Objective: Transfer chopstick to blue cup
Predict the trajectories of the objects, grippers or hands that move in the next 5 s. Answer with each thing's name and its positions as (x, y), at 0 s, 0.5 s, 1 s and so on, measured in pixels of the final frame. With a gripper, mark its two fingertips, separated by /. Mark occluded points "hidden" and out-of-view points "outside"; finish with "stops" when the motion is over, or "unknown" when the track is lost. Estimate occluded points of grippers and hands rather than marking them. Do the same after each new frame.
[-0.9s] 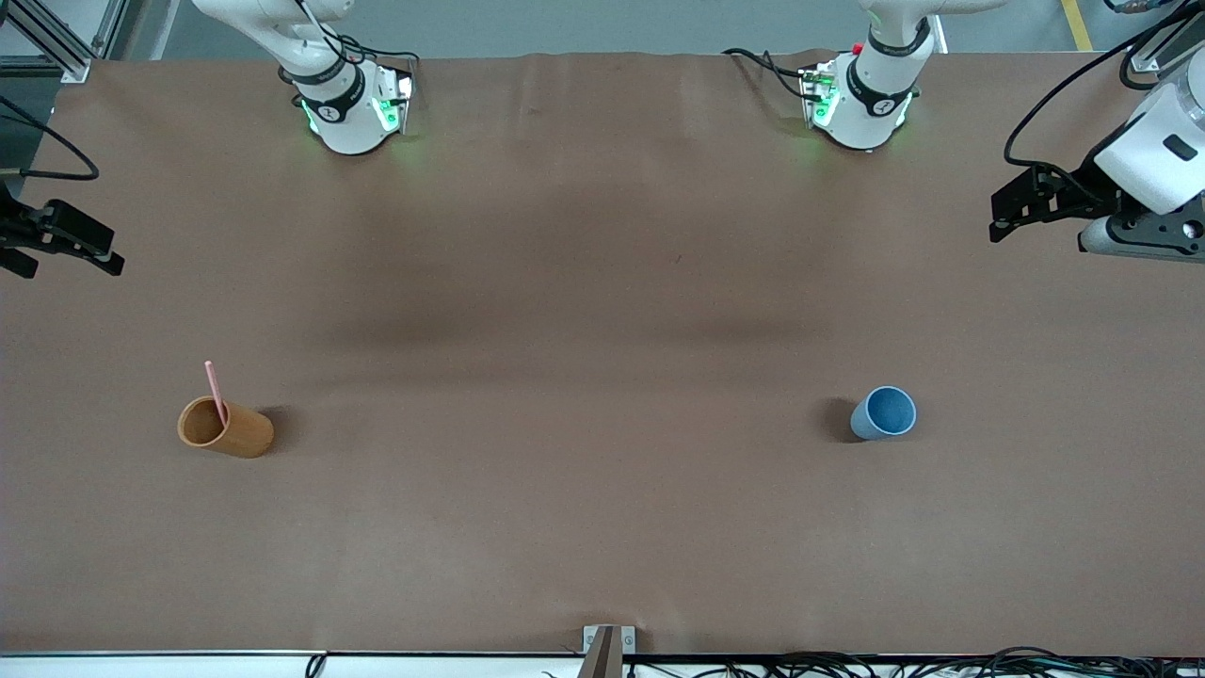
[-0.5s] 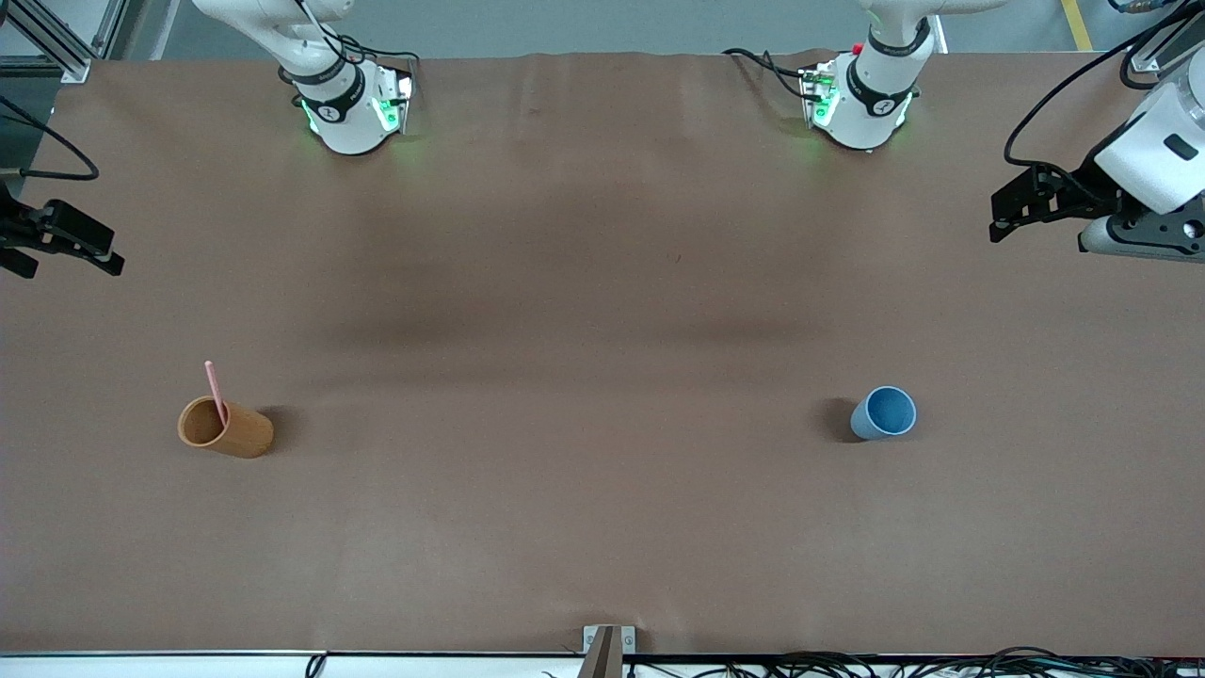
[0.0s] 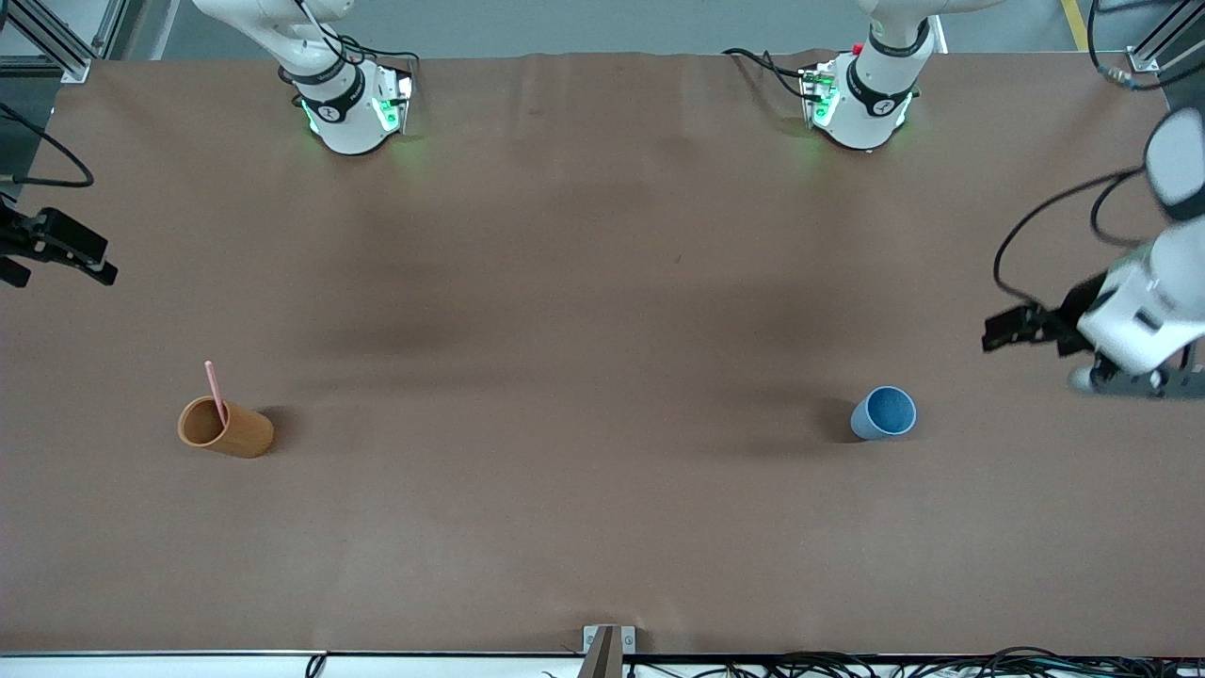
pink chopstick: (220, 403) (220, 403) (220, 403) (220, 403) (220, 403) (220, 403) (220, 403) (217, 404) (225, 394) (272, 360) (366, 329)
blue cup: (883, 412) (883, 412) (883, 412) (874, 413) (793, 405) (634, 369) (618, 365) (608, 363) stops
robot's left gripper: (985, 351)/(1053, 355) (908, 409)/(961, 411) (883, 408)/(926, 410) (892, 414)/(898, 414) (808, 410)/(811, 409) (646, 361)/(648, 361) (625, 356)/(628, 356) (614, 362)/(634, 358) (687, 387)/(746, 374) (881, 375)/(950, 373) (980, 300)/(1060, 307)
robot's right gripper: (32, 282)/(112, 280) (80, 353)/(150, 353) (134, 365)/(190, 369) (170, 364)/(214, 370) (189, 368)/(212, 371) (189, 373)/(207, 376) (201, 369)/(217, 372) (203, 370)/(209, 371) (166, 352)/(172, 353) (132, 313)/(139, 314) (347, 270)/(353, 273)

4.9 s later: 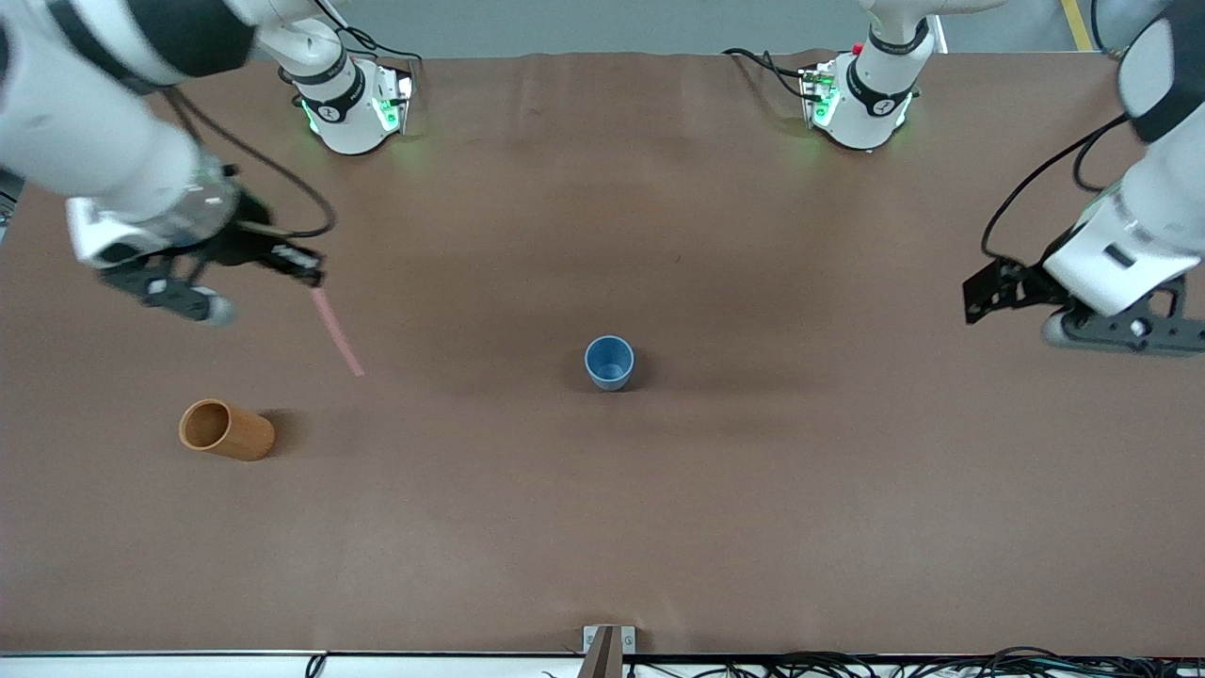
pink chopstick: (337, 330) (520, 324) (592, 331) stops
robot's left gripper: (970, 317)/(1049, 324) (992, 245)/(1075, 254) (994, 247)/(1076, 255) (981, 247)/(1062, 253) stops
robot's right gripper: (310, 277)/(316, 279) (510, 274)/(515, 277) (579, 283)/(584, 285) (595, 287)/(599, 290) (595, 290)/(600, 293) (596, 306)/(602, 310) (572, 309)/(610, 329) (407, 320)/(464, 345) (251, 313)/(309, 336) (113, 309)/(172, 330) (23, 279)/(100, 286)

